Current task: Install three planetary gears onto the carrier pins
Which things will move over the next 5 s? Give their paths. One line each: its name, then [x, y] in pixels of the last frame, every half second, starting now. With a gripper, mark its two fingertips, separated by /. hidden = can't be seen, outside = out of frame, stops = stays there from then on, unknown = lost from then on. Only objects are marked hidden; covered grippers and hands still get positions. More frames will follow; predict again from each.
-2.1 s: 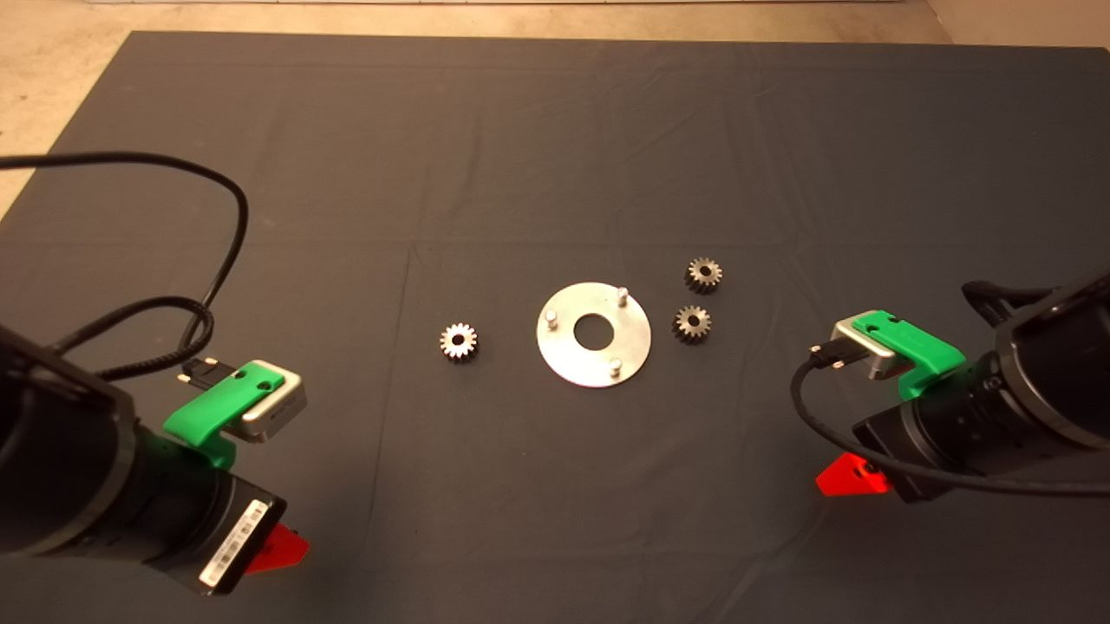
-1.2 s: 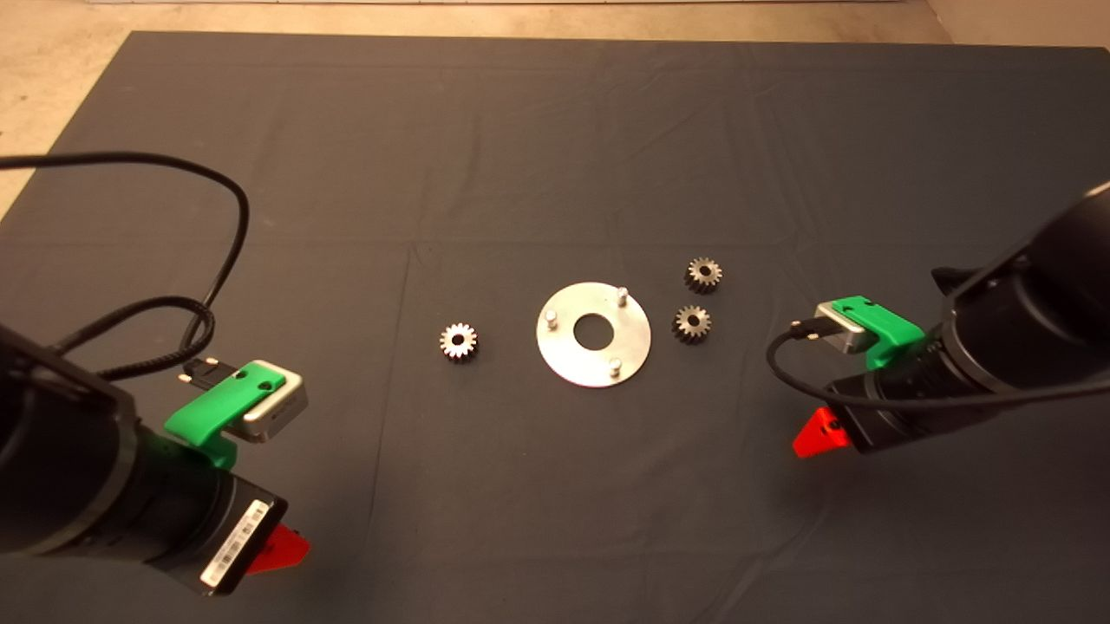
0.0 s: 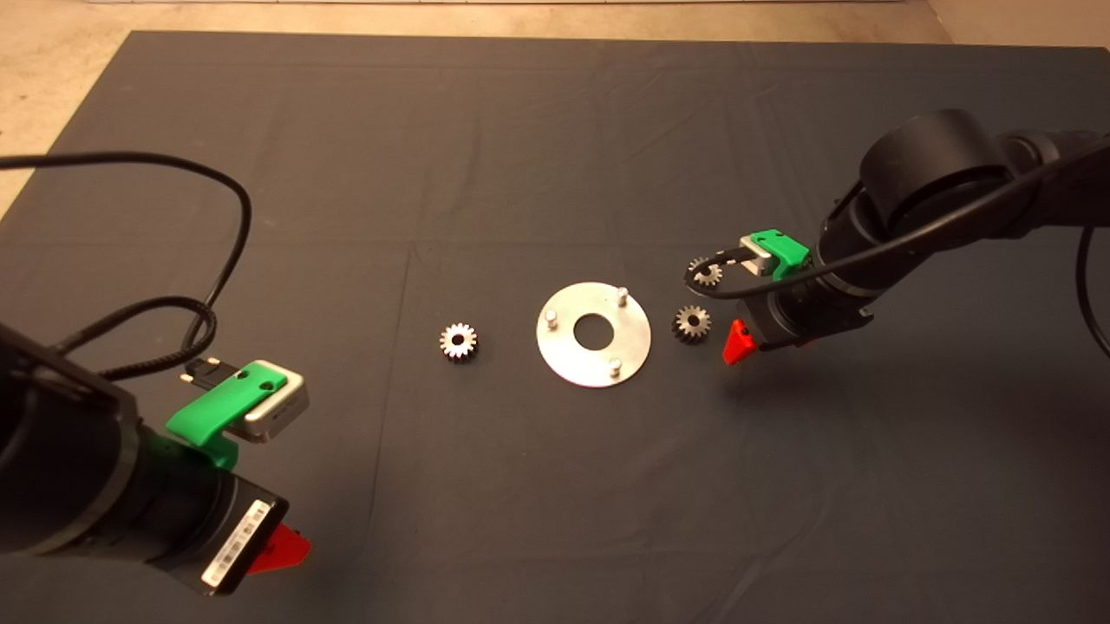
robot's right gripper: [730, 359]/[790, 346] [698, 350]/[755, 337] [685, 346]/[742, 334] [679, 347]/[735, 335] [676, 344]/[731, 331] [673, 338]/[725, 326] [671, 336]/[716, 326] [677, 335]/[712, 327] [679, 332]/[707, 326] stops

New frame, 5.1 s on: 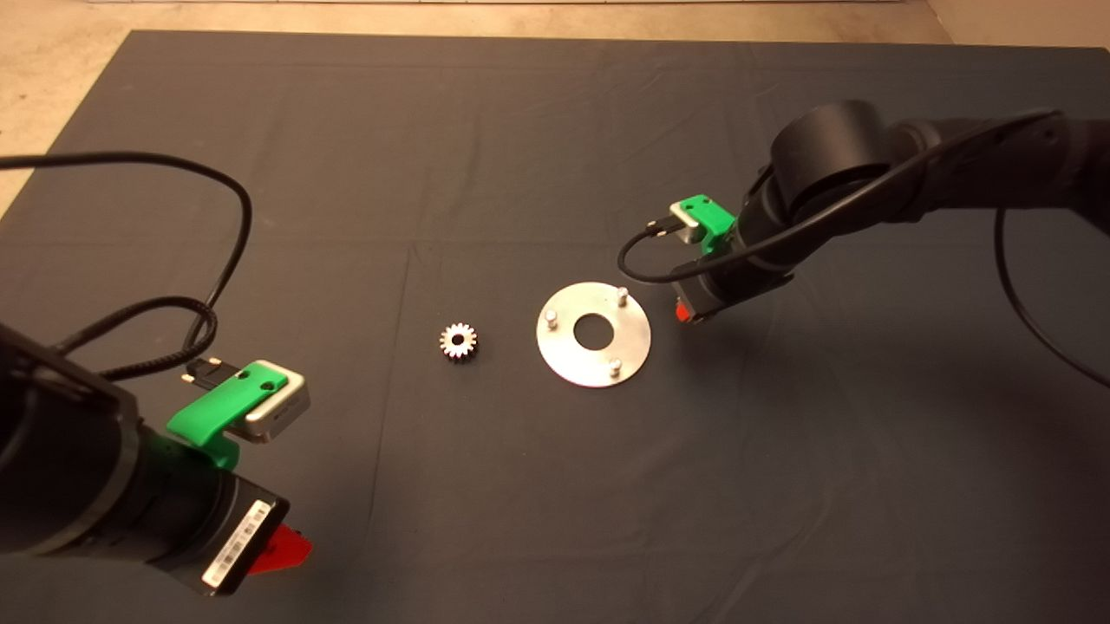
small metal gear: [694, 307] [691, 317] [670, 331] [642, 345] [631, 362] [627, 362] [622, 364] [616, 367] [608, 366] stops
robot's right gripper: [685, 318]/[711, 308] [687, 322]/[713, 311] [654, 343]/[680, 330] [635, 351]/[660, 337] [624, 370]/[649, 356] [620, 370]/[645, 356] [615, 378]/[640, 364] [613, 375]/[638, 361] [598, 373]/[622, 358] stops

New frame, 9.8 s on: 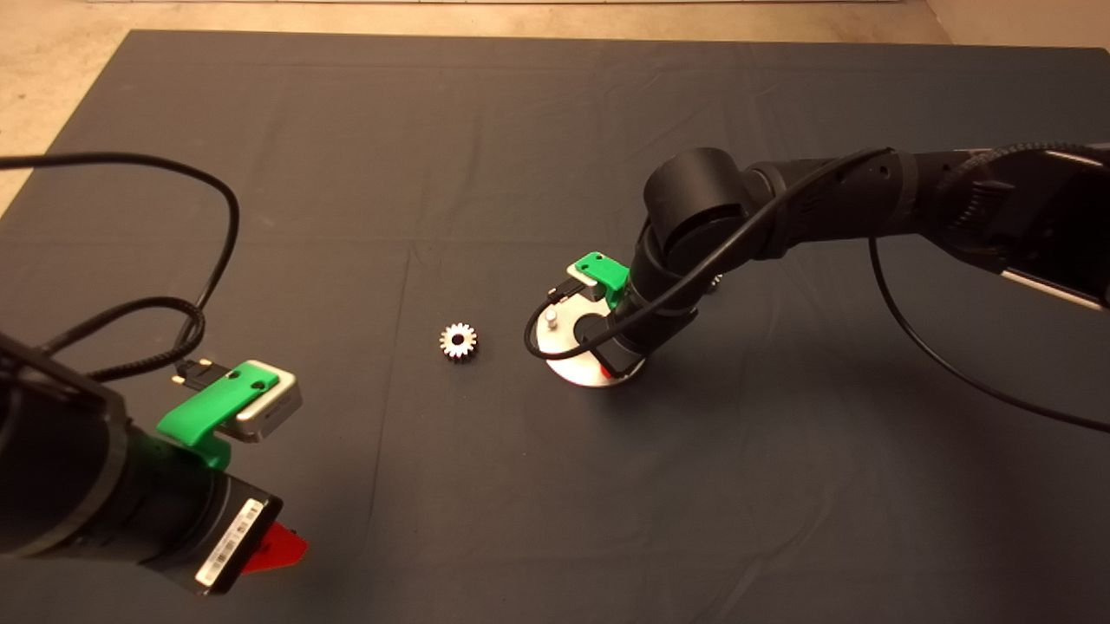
robot's right gripper: [609, 371]/[631, 355] [608, 376]/[630, 360] [608, 376]/[630, 360] [608, 376]/[629, 360] [607, 377]/[630, 359] [607, 377]/[630, 359] [607, 381]/[631, 362] [604, 385]/[634, 362] [609, 355]/[644, 330] [655, 321]/[692, 300] [698, 284]/[735, 269]

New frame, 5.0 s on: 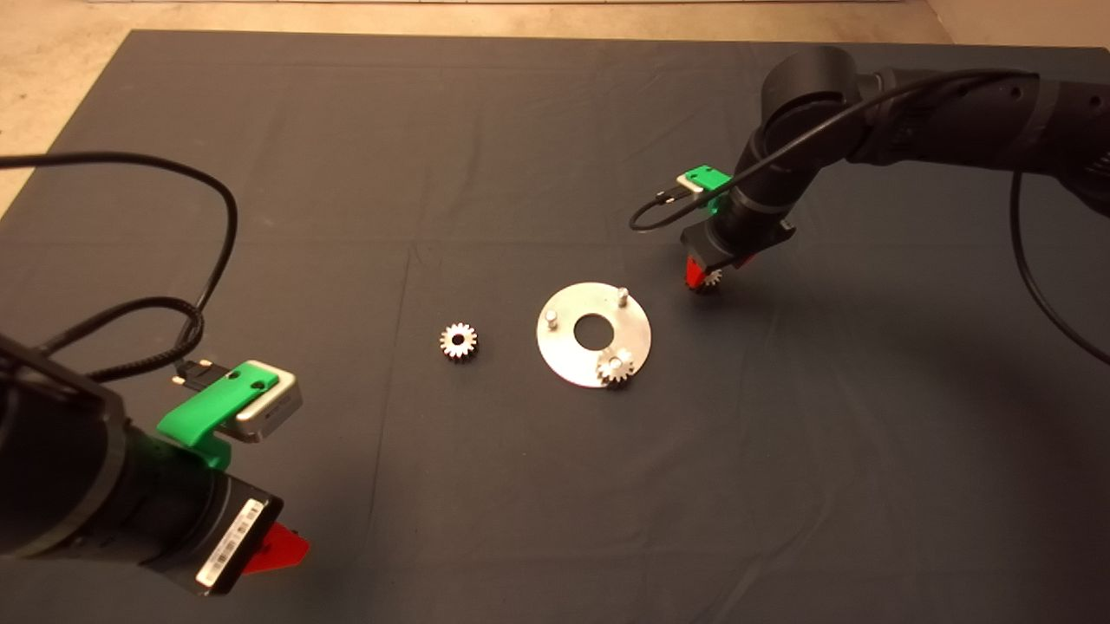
small metal gear: [706, 274] [702, 274] [702, 274] [702, 274] [702, 274] [702, 274] [703, 273] [706, 272] [708, 272] [704, 277] [688, 289]
robot's right gripper: [698, 284]/[735, 269] [713, 267]/[750, 255] [697, 268]/[733, 254] [692, 277]/[731, 263] [692, 295]/[731, 282] [694, 289]/[734, 277] [687, 285]/[724, 274] [691, 283]/[720, 275] [693, 282]/[718, 275] [694, 283]/[717, 276] [681, 297]/[704, 288]

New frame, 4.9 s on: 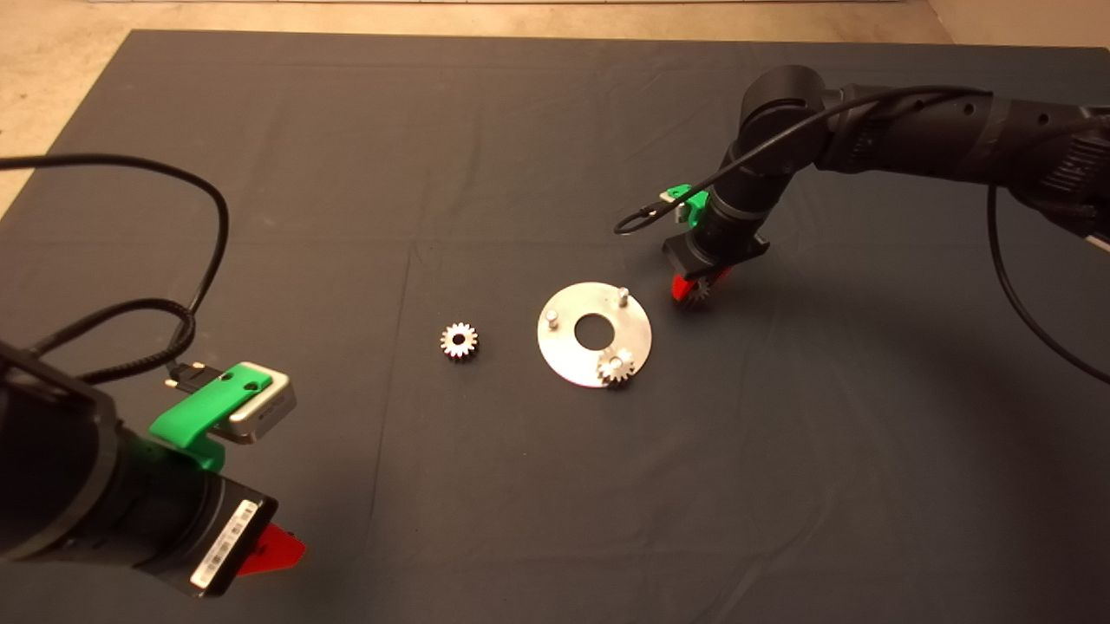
small metal gear: [696, 288] [667, 292] [639, 296] [642, 288] [621, 281] [622, 279] [620, 279] [619, 277] [619, 280] [623, 286] [630, 291]
robot's right gripper: [683, 298]/[705, 290] [671, 291]/[694, 282] [624, 303]/[646, 292] [633, 293]/[656, 283] [603, 286]/[627, 277] [613, 289]/[637, 278] [609, 283]/[632, 271] [609, 276]/[632, 264] [609, 278]/[632, 266] [611, 292]/[634, 280] [619, 293]/[642, 281]

